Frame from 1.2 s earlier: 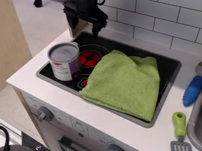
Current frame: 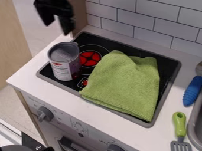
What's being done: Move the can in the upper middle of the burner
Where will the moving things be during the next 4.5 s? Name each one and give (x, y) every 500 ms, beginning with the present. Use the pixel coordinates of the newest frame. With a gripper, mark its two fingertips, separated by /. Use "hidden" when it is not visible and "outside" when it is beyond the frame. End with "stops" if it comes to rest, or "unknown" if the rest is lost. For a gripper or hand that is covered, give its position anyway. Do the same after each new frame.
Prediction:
purple and white can: (65, 61) (65, 61) (65, 61) (66, 60) (68, 58) (80, 51) (91, 42) (103, 37) (112, 35) (120, 33)
black robot gripper: (47, 25)/(67, 35) (38, 38)/(56, 51) (30, 51)/(44, 67) (33, 58)/(47, 74) (43, 60)/(58, 75) (57, 52)/(71, 67) (70, 45)/(84, 58) (84, 41)/(100, 53) (92, 39)/(108, 51) (99, 38)/(117, 49)

